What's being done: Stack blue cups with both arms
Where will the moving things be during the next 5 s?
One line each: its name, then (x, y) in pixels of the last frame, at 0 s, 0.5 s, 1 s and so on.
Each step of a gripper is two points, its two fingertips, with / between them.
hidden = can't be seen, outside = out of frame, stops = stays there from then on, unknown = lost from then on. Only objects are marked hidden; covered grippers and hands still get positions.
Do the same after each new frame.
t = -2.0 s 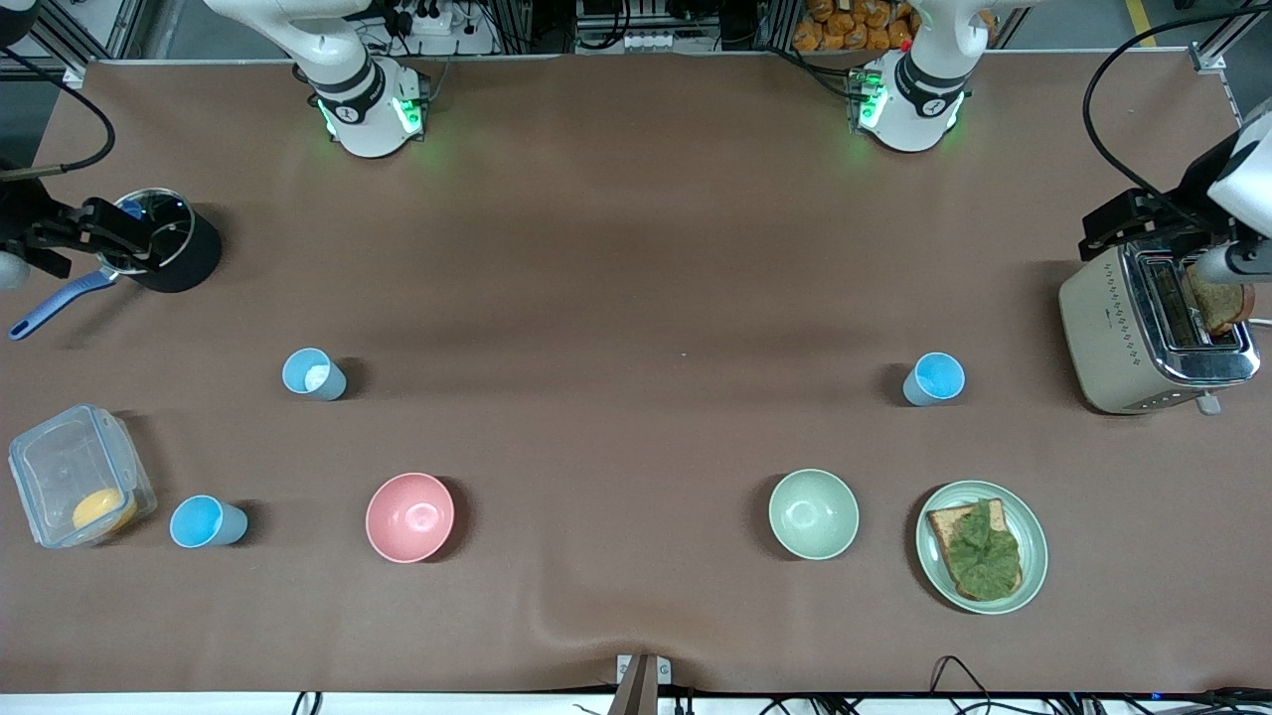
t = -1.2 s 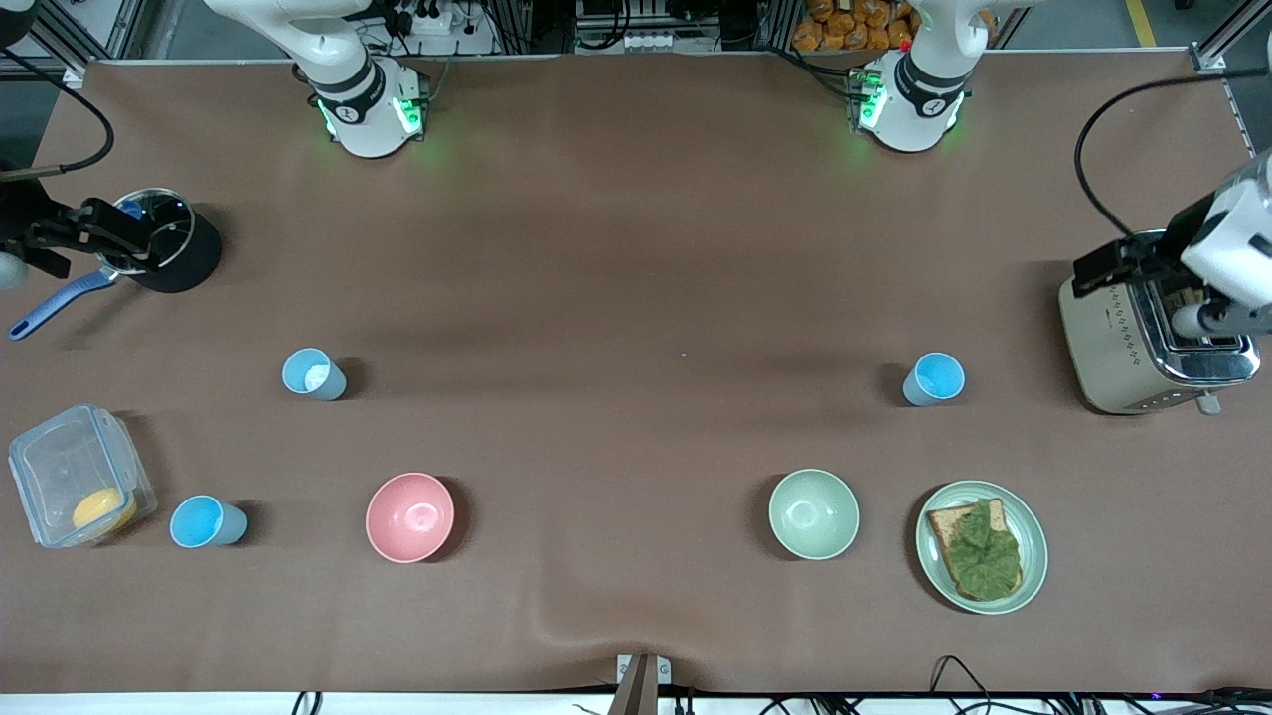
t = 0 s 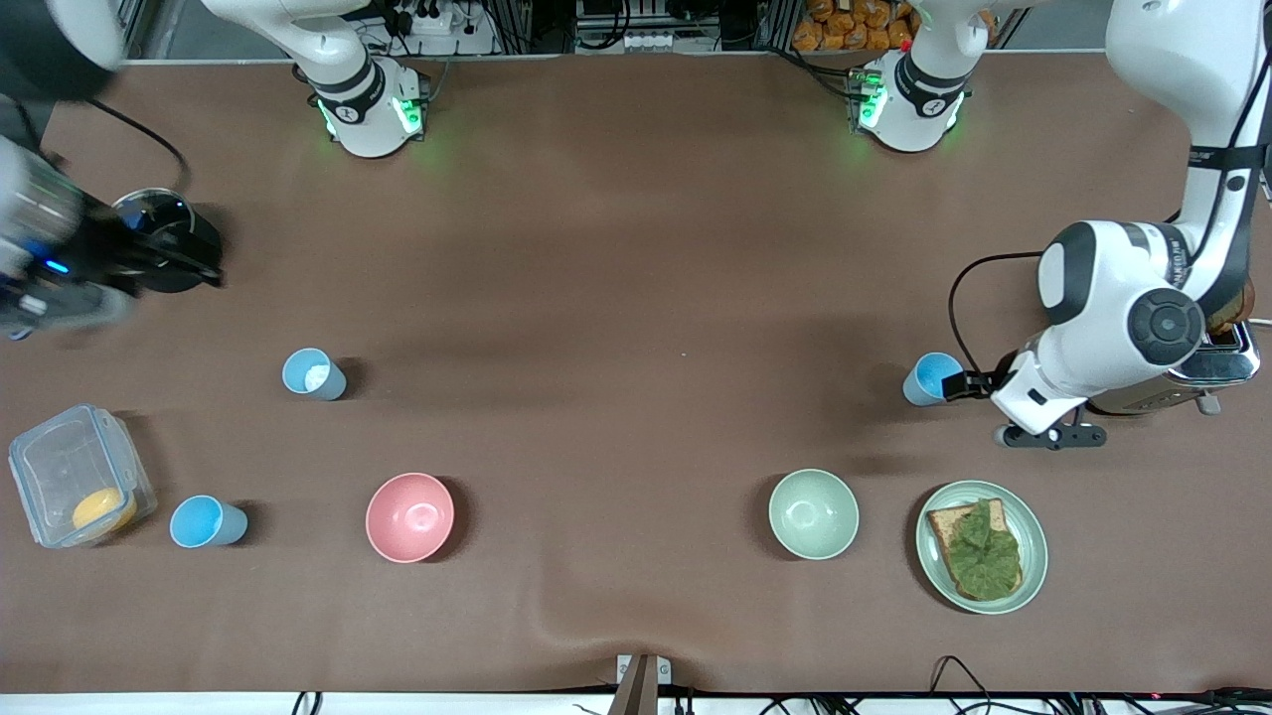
light blue cup: (314, 373) (314, 373) (314, 374) (318, 375) (321, 375) (336, 372) (426, 358) hidden hidden hidden hidden
robot's left gripper: (951, 397)/(1009, 397) (939, 374)/(995, 374) (934, 370)/(988, 369) (935, 375)/(979, 374) (945, 379)/(959, 379) (952, 380)/(953, 380) (952, 382)/(954, 381) (953, 383)/(955, 383) (956, 387)/(958, 387) (963, 396)/(965, 395) (965, 397)/(967, 397)
robot's right gripper: (139, 290)/(217, 280) (276, 356)/(341, 341) (298, 362)/(356, 350) (303, 377)/(356, 369) (328, 368)/(351, 364) (344, 362)/(346, 361) (428, 348)/(430, 347) (531, 323)/(534, 323) (587, 336)/(589, 335) (600, 337)/(602, 337) (601, 343)/(633, 337)

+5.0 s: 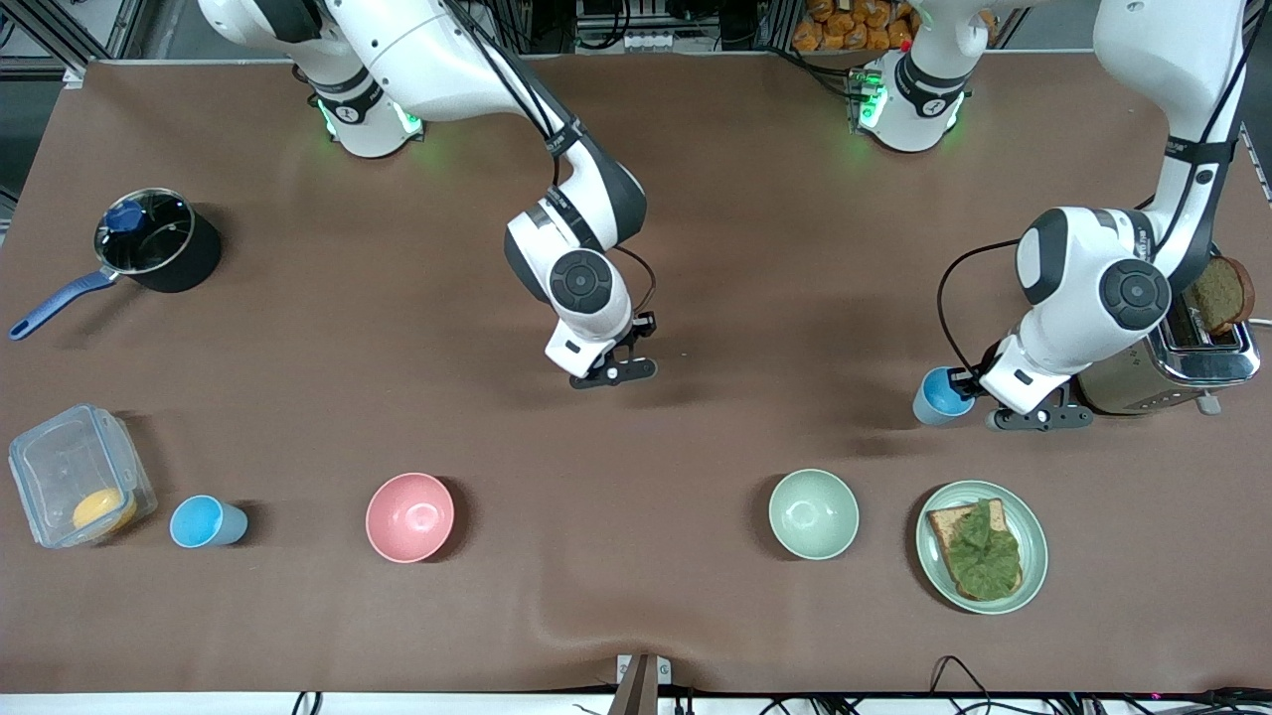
blue cup: (942, 395) (931, 393) (910, 384) (863, 372) (785, 355) (710, 339) (632, 332) (589, 330) stops
robot's left gripper: (965, 397)/(967, 397) (953, 395)/(955, 395) (951, 386)/(953, 386) (886, 372)/(889, 371) (804, 353)/(805, 352) (729, 328)/(731, 327) (638, 317)/(640, 316) (601, 313)/(602, 312) (596, 322)/(598, 321) (599, 351)/(633, 330) (802, 365)/(869, 336)
robot's right gripper: (601, 343)/(631, 337) (561, 343)/(616, 336) (478, 347)/(540, 342) (362, 349)/(428, 350) (189, 315)/(262, 319) (97, 264)/(173, 272) (76, 268)/(153, 277) stops

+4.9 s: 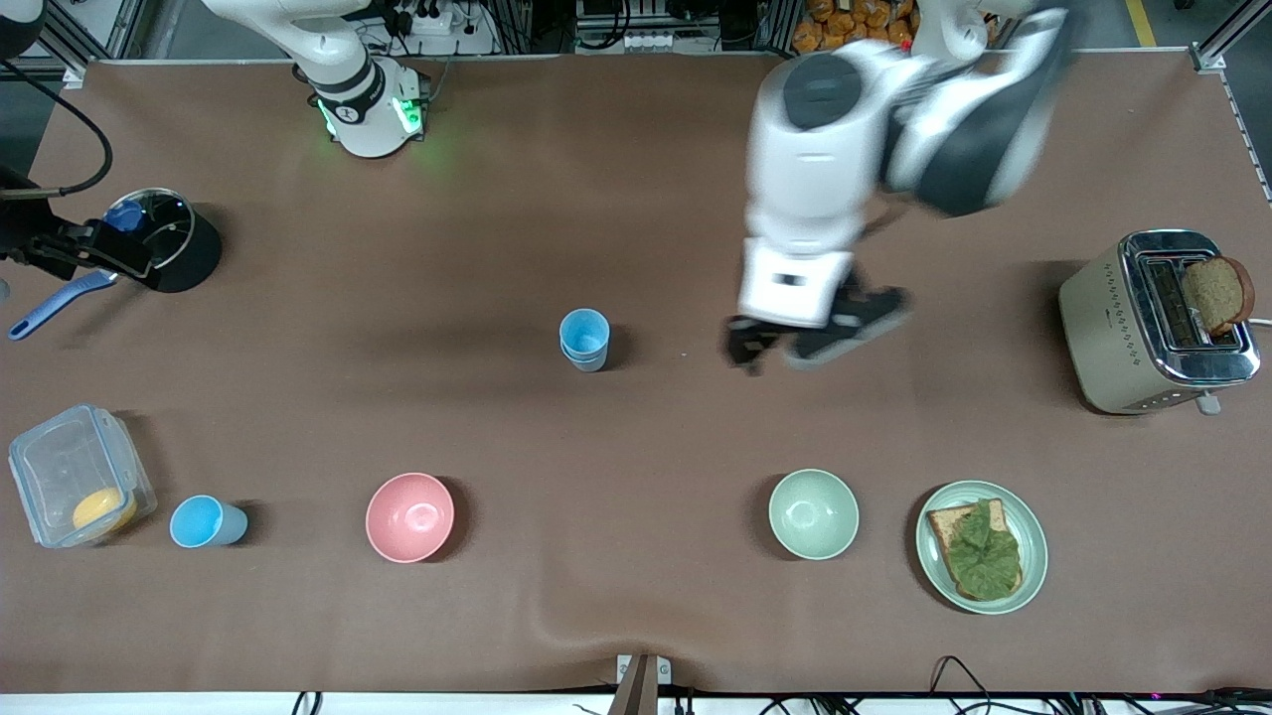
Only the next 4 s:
robot's left gripper: (748, 370)/(810, 338) (990, 333)/(1072, 321) (1057, 313)/(1143, 313) (1090, 280)/(1180, 276) (1064, 272)/(1153, 270) stops

